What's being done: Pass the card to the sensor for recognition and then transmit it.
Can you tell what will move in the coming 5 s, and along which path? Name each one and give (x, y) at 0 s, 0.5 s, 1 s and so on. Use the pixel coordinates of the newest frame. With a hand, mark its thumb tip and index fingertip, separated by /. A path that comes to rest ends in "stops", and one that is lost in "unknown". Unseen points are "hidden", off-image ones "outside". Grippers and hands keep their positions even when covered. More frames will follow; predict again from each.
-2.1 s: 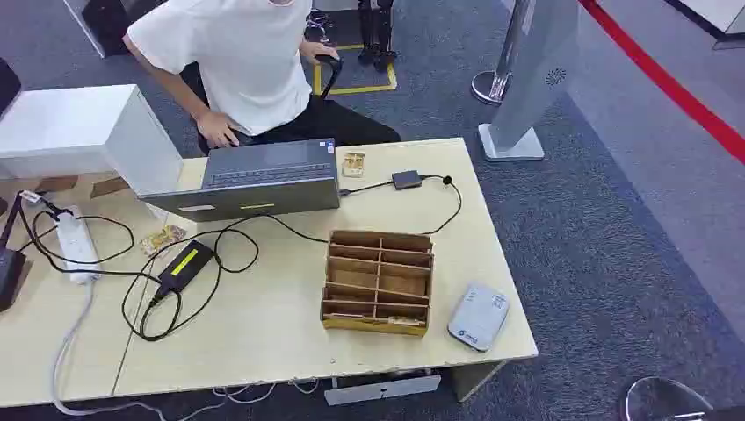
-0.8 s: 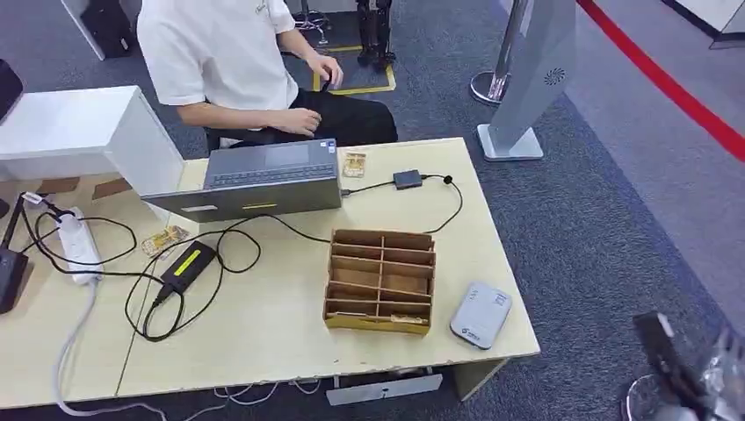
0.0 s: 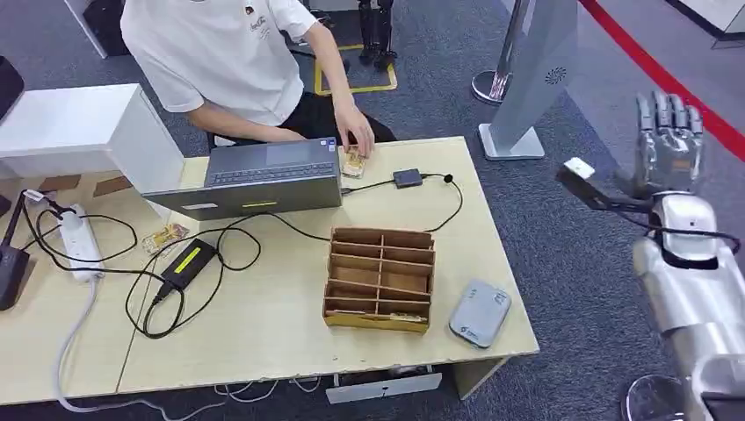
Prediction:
yellow card: (353, 162) (376, 123) (421, 110) (435, 127) hidden hidden hidden hidden hidden hidden hidden
robot hand: (616, 176)/(641, 97) (485, 133)/(487, 62) (445, 141)/(432, 66) (438, 136)/(424, 88) (435, 127)/(429, 104) (449, 161)/(446, 144) (469, 206)/(465, 191) (488, 250)/(485, 237) (487, 238)/(484, 226) (486, 226)/(483, 214) (485, 214)/(482, 202)
human hand on the right: (347, 149)/(362, 156) (374, 114)/(382, 124) (424, 102)/(434, 106) (426, 117)/(433, 123) (427, 116)/(432, 126) (416, 106)/(422, 114) (402, 93)/(409, 98) (388, 80)/(396, 81) outside outside outside

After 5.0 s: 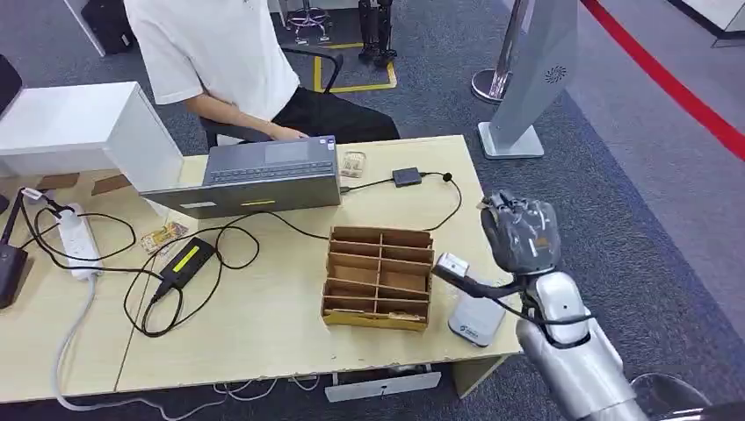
yellow card: hidden (399, 114) hidden hidden (353, 163) stops
robot hand: (485, 214)/(482, 202) (429, 139)/(424, 125) (378, 124)/(372, 108) (373, 158)/(367, 118) (386, 204)/(379, 132) (396, 247)/(392, 178) (409, 342)/(418, 278) (412, 356)/(423, 289) (415, 354)/(426, 289) (411, 348)/(421, 283) (402, 341)/(412, 275)
human hand on the left: (306, 136)/(303, 144) (344, 117)/(354, 138) (364, 117)/(374, 136) (361, 141)/(365, 151) (357, 158)/(363, 164) (347, 133)/(353, 141) (325, 135)/(325, 143) (323, 134)/(320, 142) stops
human hand on the right: outside outside outside outside (319, 24)/(328, 27) (339, 12)/(348, 15) (350, 35)/(360, 40) (344, 40)/(354, 45) outside outside (327, 63)/(339, 69)

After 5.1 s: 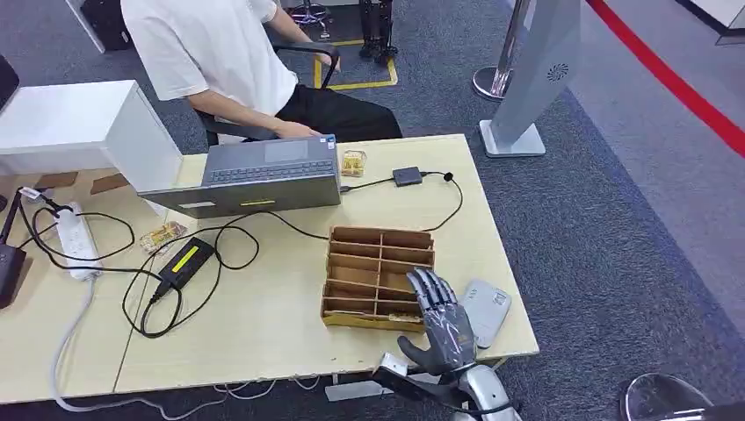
yellow card: (405, 320) (405, 320) (405, 320) (405, 320) (405, 320) (405, 320) (406, 317) (409, 305) (411, 292) (408, 242) (395, 136)
robot hand: (400, 340)/(410, 273) (406, 341)/(420, 276) (410, 341)/(425, 277) (410, 343)/(423, 278) (408, 342)/(418, 282) (405, 339)/(412, 288) (404, 333)/(408, 291) (410, 315)/(412, 284) (416, 297)/(417, 277) (415, 243)/(414, 230) (402, 137)/(401, 121)
human hand on the left: (319, 133)/(315, 142) (319, 133)/(315, 142) (320, 133)/(316, 142) (320, 133)/(317, 142) (320, 133)/(317, 142) (321, 133)/(317, 142) (321, 134)/(318, 142) (321, 134)/(318, 142) (321, 134)/(318, 142) (330, 122)/(328, 138) (351, 92)/(353, 127)
human hand on the right: (327, 63)/(339, 69) (333, 54)/(342, 60) outside outside outside outside (344, 5)/(356, 7) (343, 26)/(353, 30) (342, 47)/(350, 53) (342, 61)/(349, 68) (346, 64)/(353, 72)

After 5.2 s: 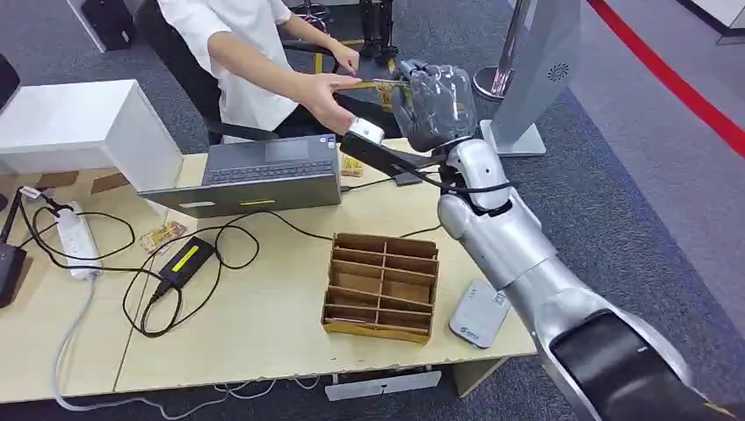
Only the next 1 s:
yellow card: (390, 93) (372, 105) (348, 163)
robot hand: (397, 94)/(396, 78) (382, 109)/(380, 90) (417, 131)/(411, 51)
human hand on the left: (360, 80)/(363, 123) (365, 101)/(375, 113) (348, 153)/(342, 160)

